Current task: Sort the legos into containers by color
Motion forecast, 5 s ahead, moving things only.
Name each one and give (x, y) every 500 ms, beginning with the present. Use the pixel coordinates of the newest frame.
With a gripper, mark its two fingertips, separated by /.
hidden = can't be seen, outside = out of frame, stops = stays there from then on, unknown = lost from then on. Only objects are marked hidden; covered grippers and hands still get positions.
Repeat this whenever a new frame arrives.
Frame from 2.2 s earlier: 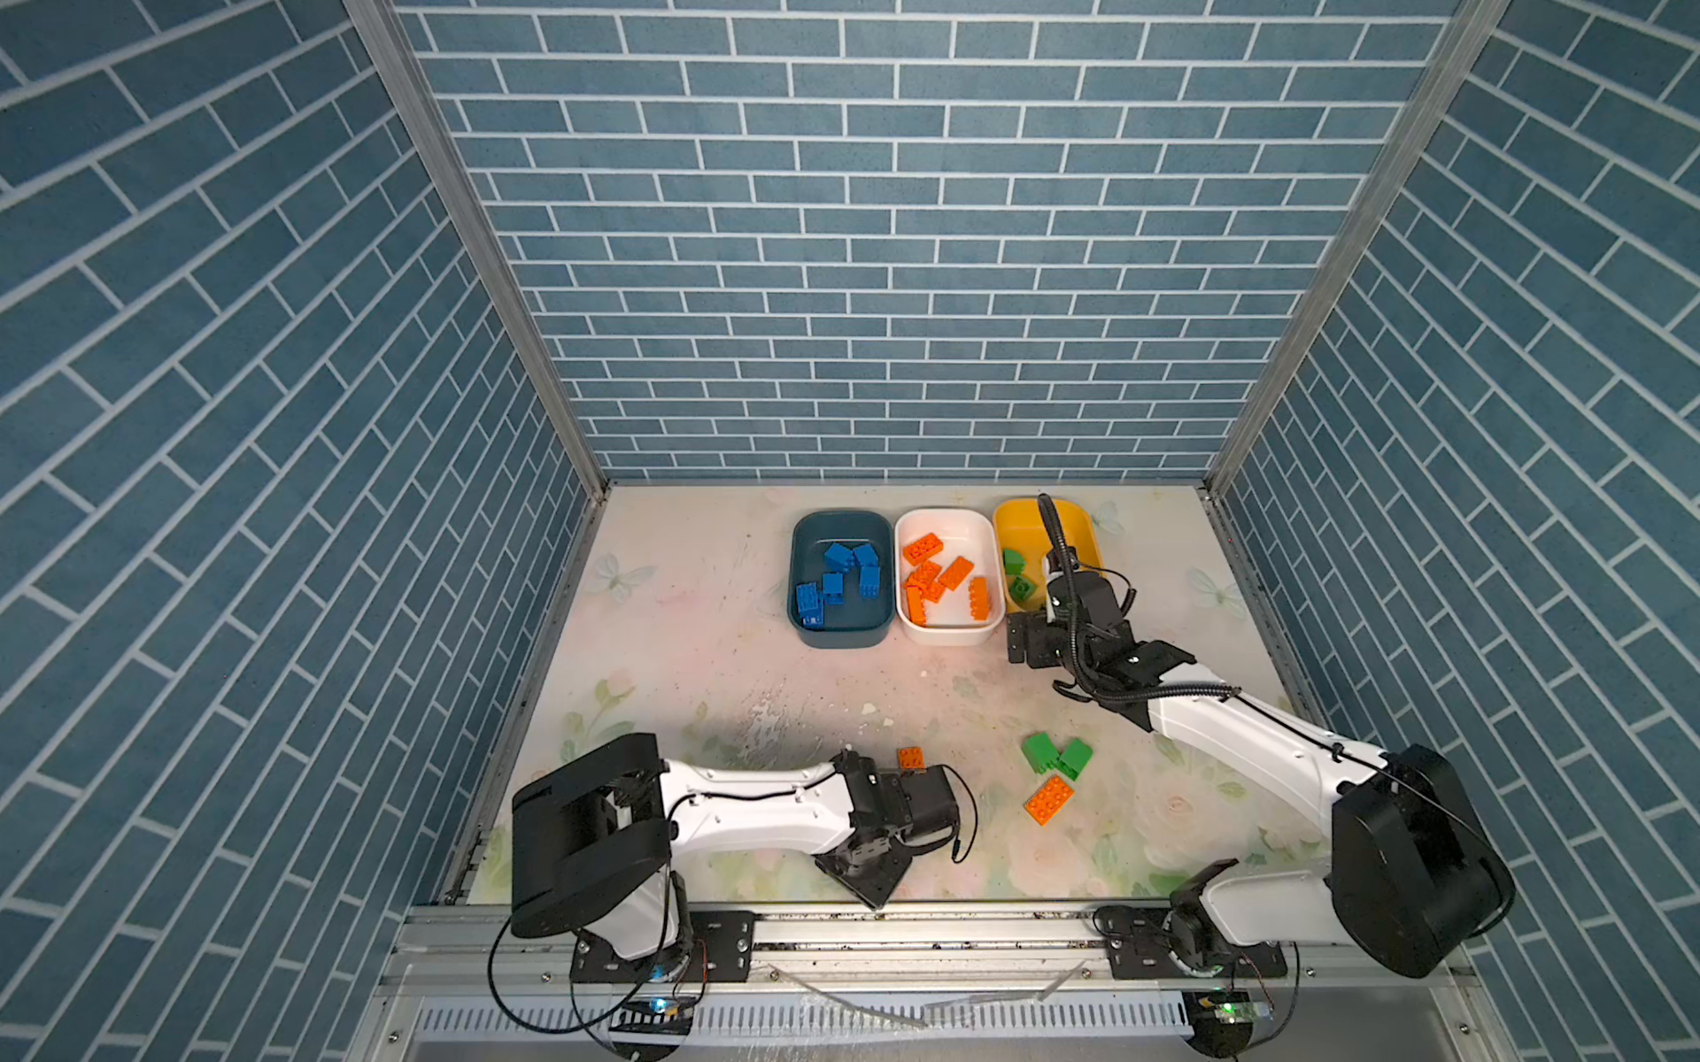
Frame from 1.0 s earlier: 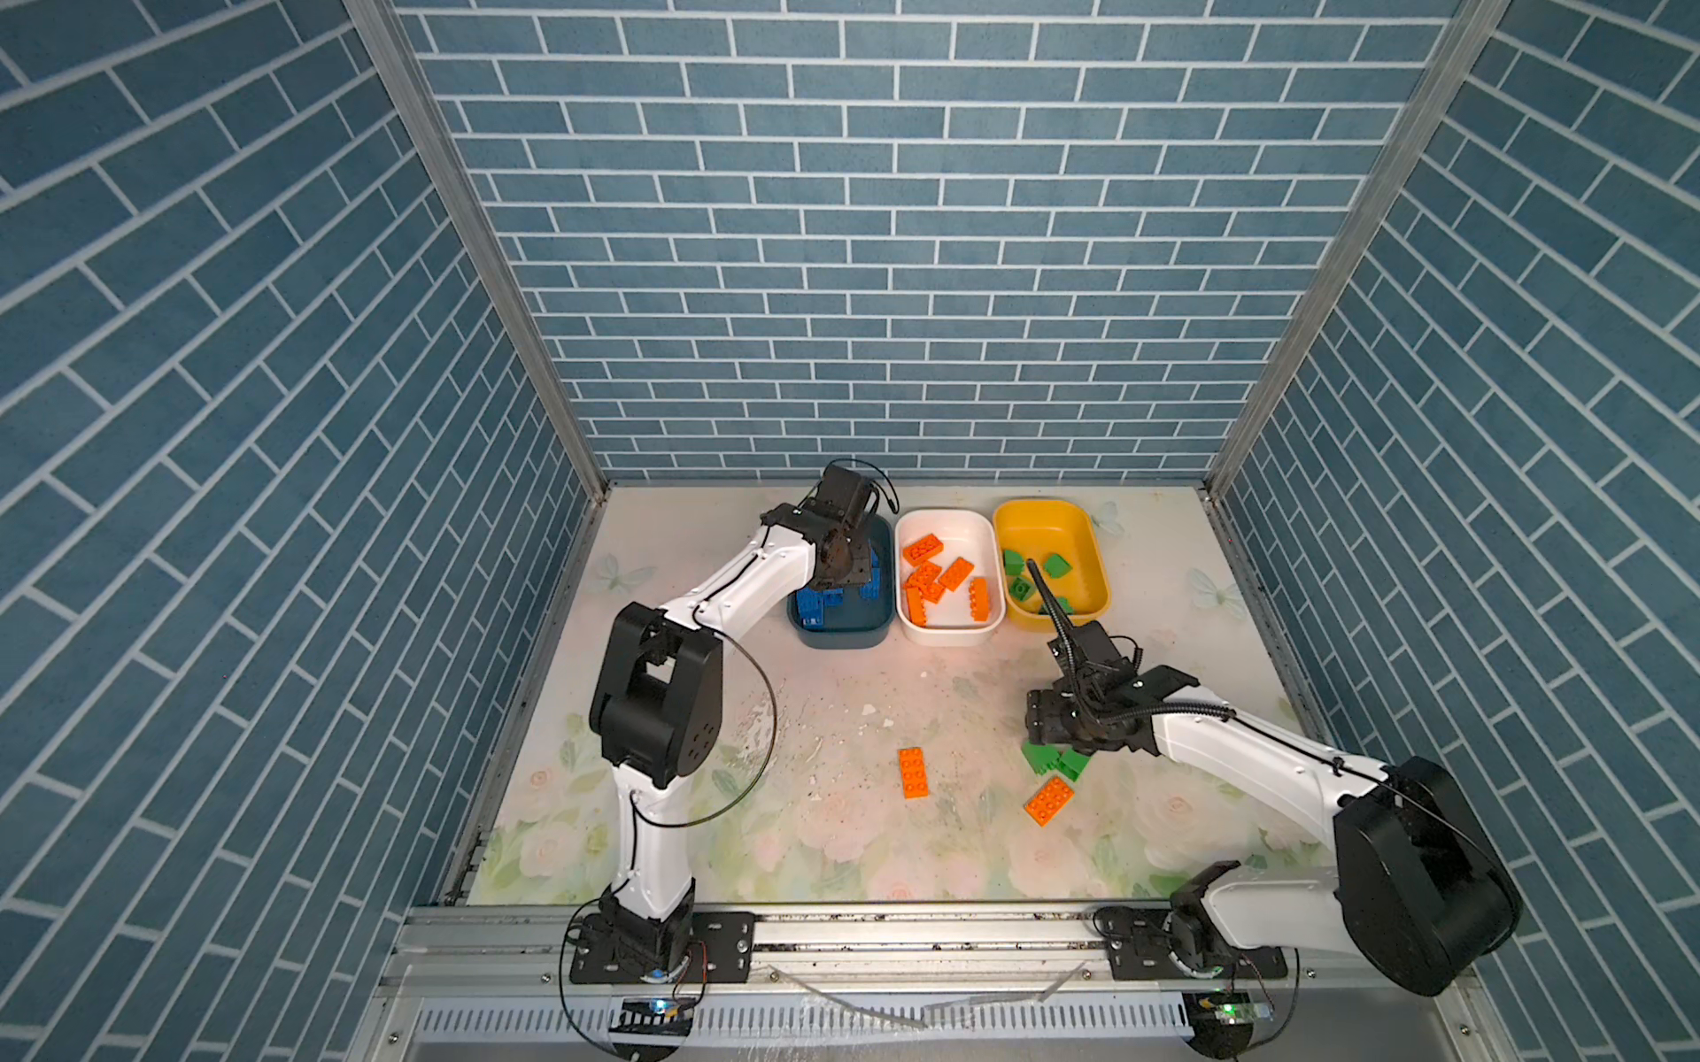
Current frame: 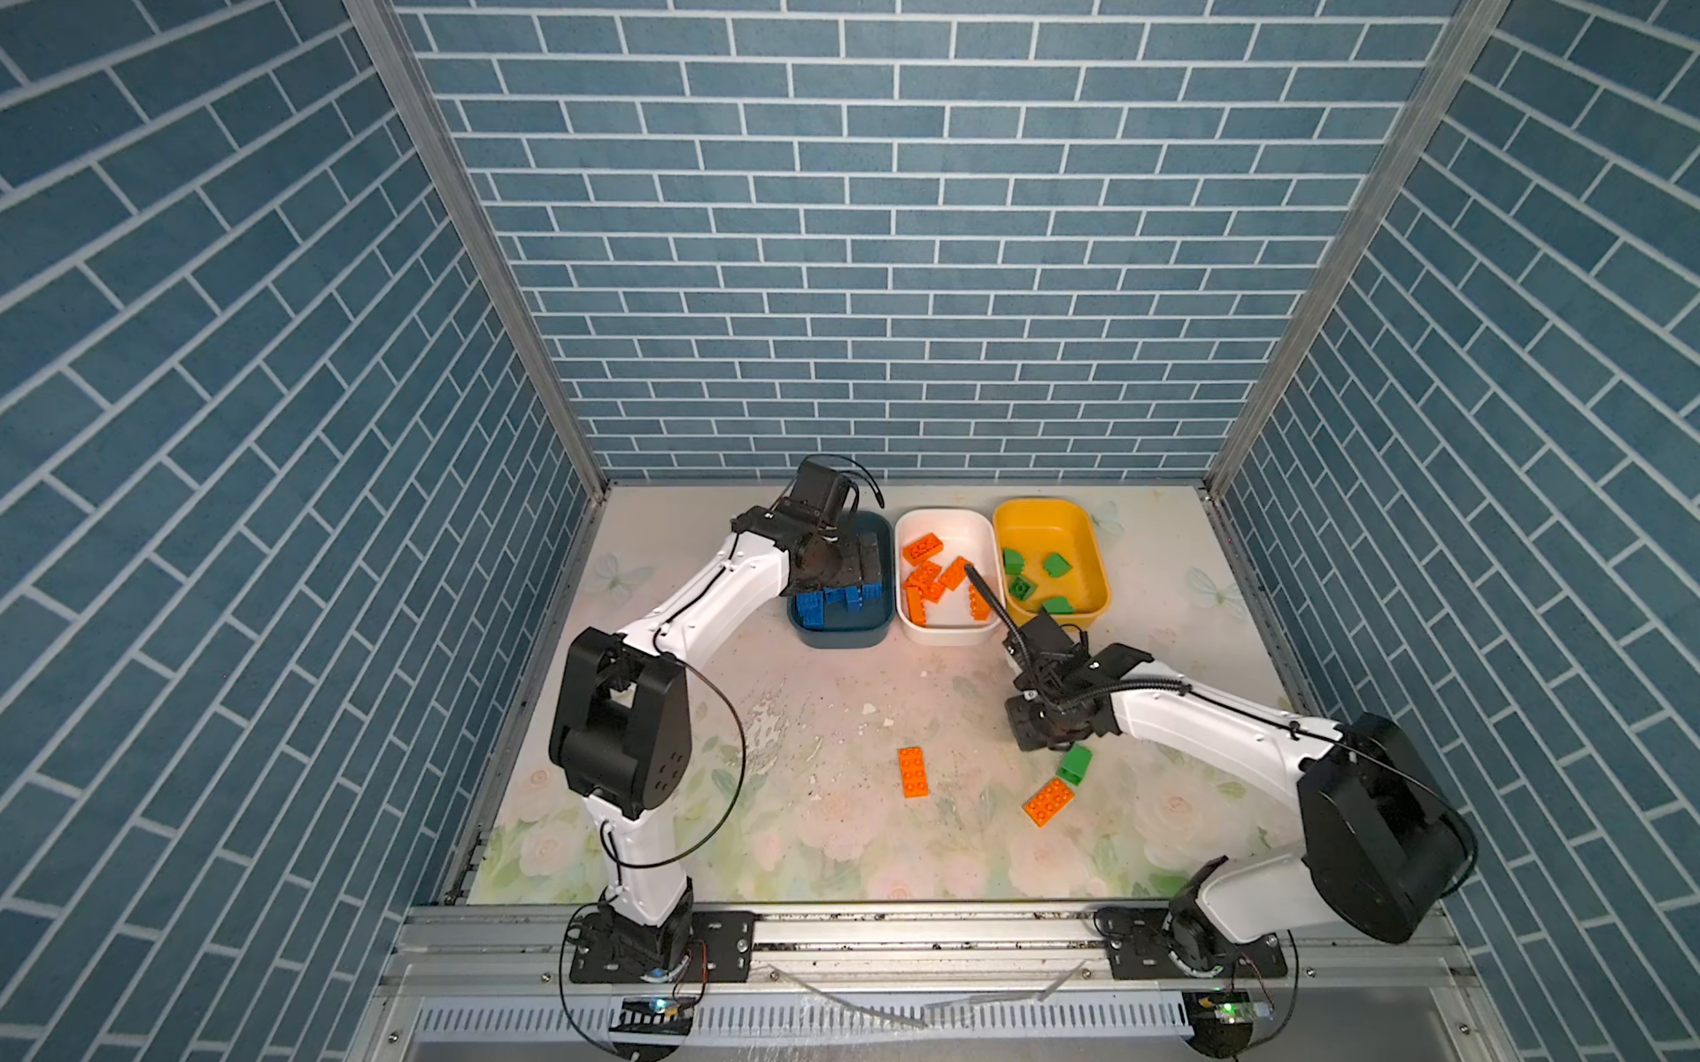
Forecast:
long orange lego brick: (914, 773) (914, 773) (914, 773) (914, 773) (914, 773) (915, 773) (942, 718) hidden (959, 592) stops
robot's left gripper: (811, 576)/(872, 567) (817, 636)/(882, 629) (847, 690)/(913, 691) (877, 757)/(942, 771) (893, 766)/(939, 781) (907, 768)/(928, 775) (926, 728)/(947, 736) (947, 585)/(968, 587) (939, 547)/(977, 548) (920, 548)/(985, 549) (872, 603)/(935, 601)
robot's right gripper: (1020, 729)/(1041, 723) (1040, 580)/(1061, 581) (1038, 555)/(1093, 558) (1077, 627)/(1144, 637) (1081, 624)/(1149, 636) (1092, 626)/(1162, 640) (1096, 669)/(1166, 682) (1093, 680)/(1163, 695) (1080, 714)/(1146, 734) (1060, 748)/(1114, 770) (1057, 765)/(1093, 776)

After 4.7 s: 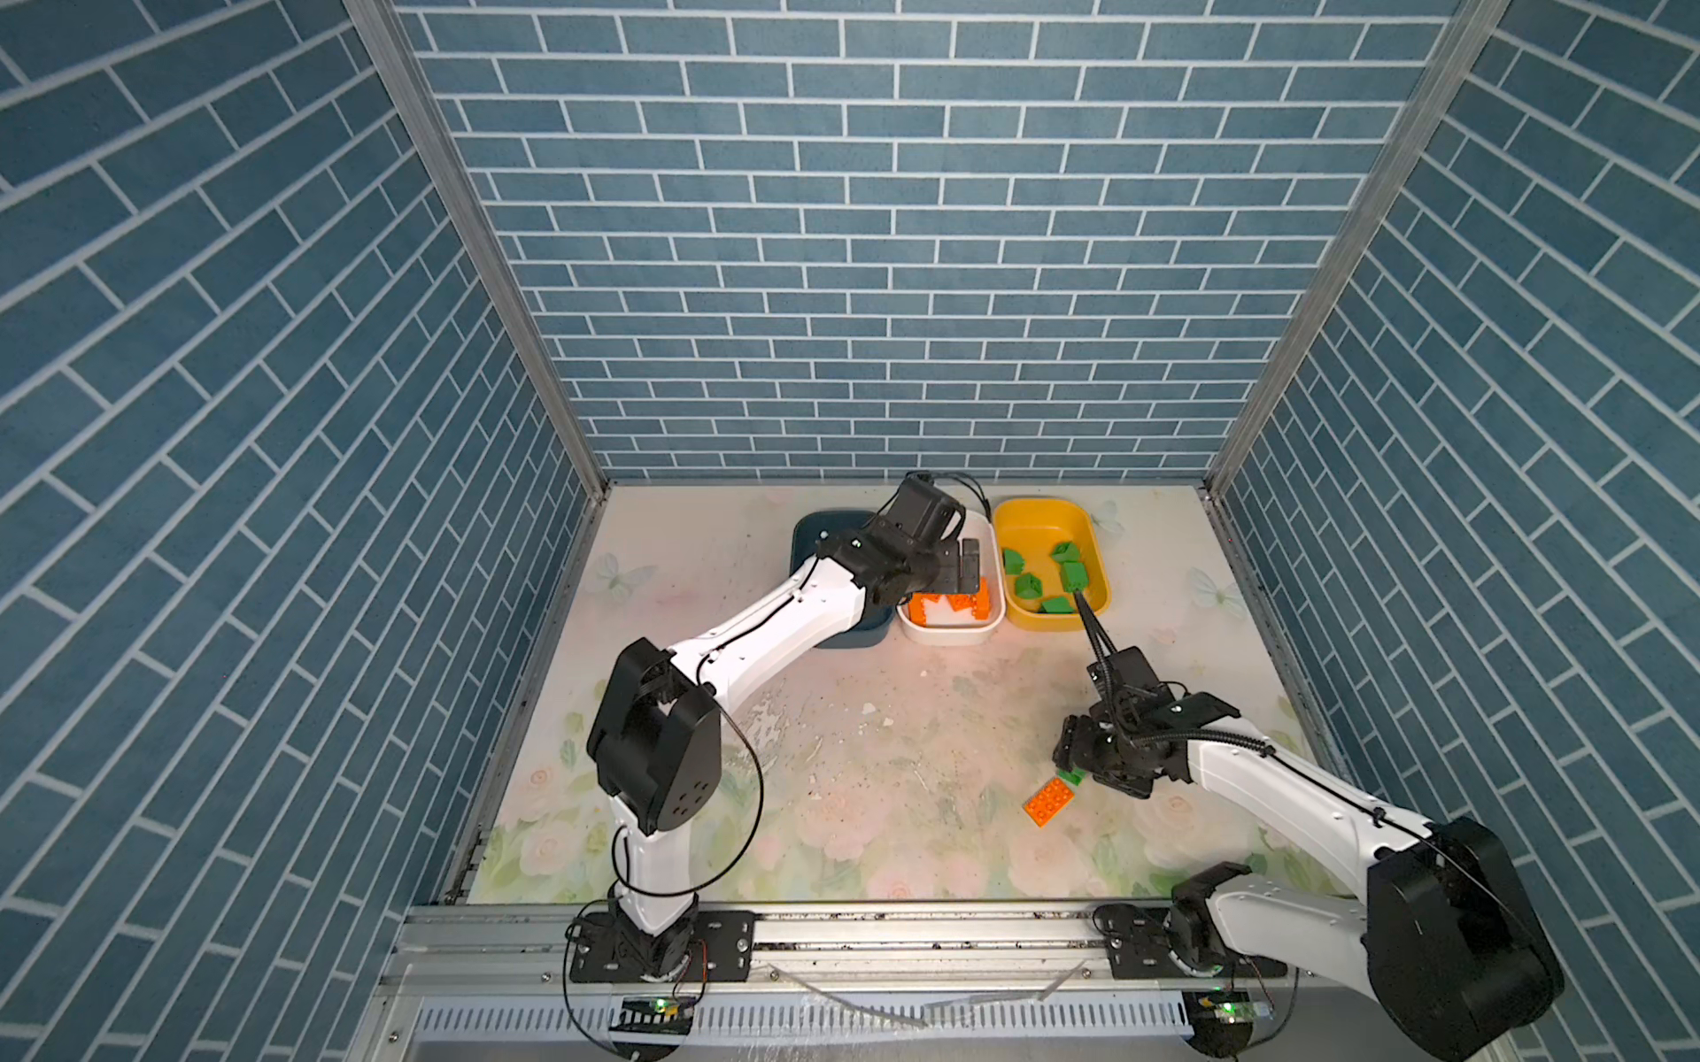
green lego brick: (1073, 770) hidden hidden hidden hidden (1041, 536) stops
robot's left gripper: (908, 562)/(973, 563) (863, 602)/(926, 598) (876, 611)/(938, 606) (877, 610)/(939, 607) (859, 622)/(922, 620) (877, 633)/(938, 641) (870, 677)/(929, 692) (862, 682)/(921, 697) stops
robot's right gripper: (1056, 758)/(1103, 776) (1063, 764)/(1088, 771) (1036, 680)/(1057, 683) (1019, 549)/(1038, 553) (1022, 529)/(1061, 532) (1032, 637)/(1096, 646) (1030, 762)/(1092, 791) (1017, 780)/(1074, 808) (991, 778)/(1035, 788) (1010, 813)/(1044, 812) (1013, 795)/(1034, 789)

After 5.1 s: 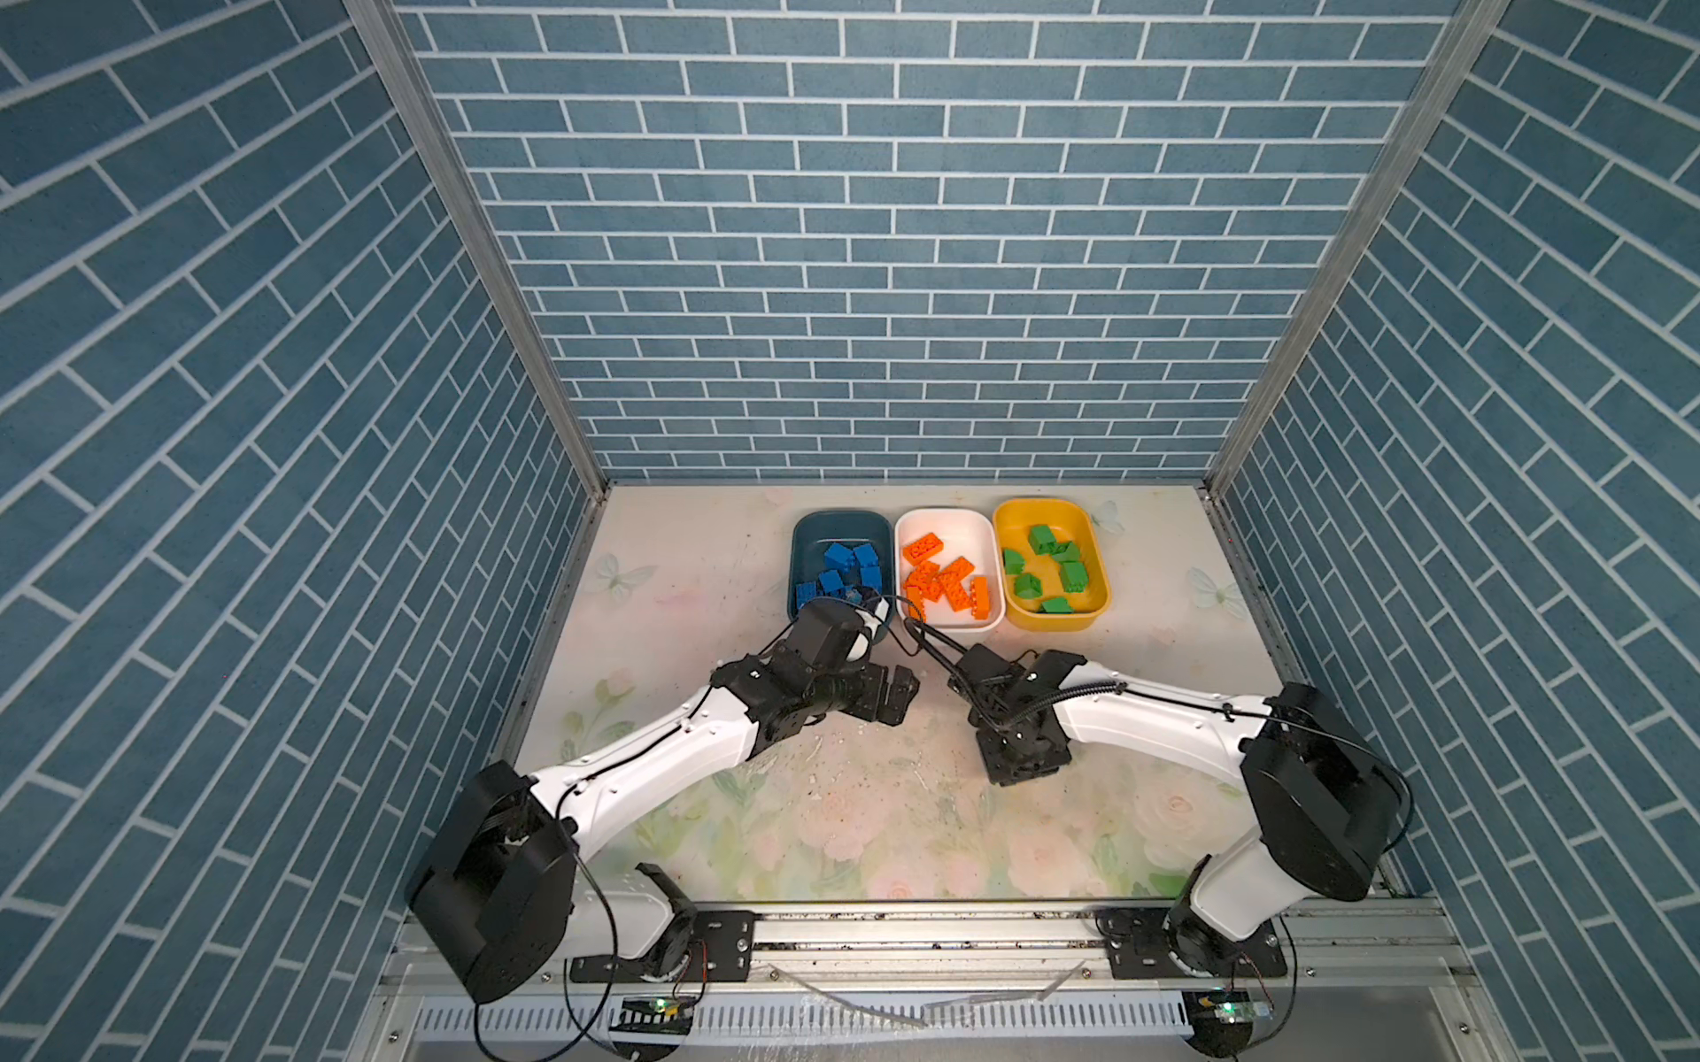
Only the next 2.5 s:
robot's left gripper: (858, 668)/(917, 688) (811, 632)/(874, 635) (786, 630)/(850, 624) (771, 627)/(836, 617) (690, 616)/(759, 600) (611, 648)/(680, 630)
robot's right gripper: (1003, 772)/(1024, 766) (947, 628)/(966, 625) (941, 551)/(965, 547) (955, 561)/(1016, 545) (1084, 602)/(1156, 604) (1152, 629)/(1220, 645)

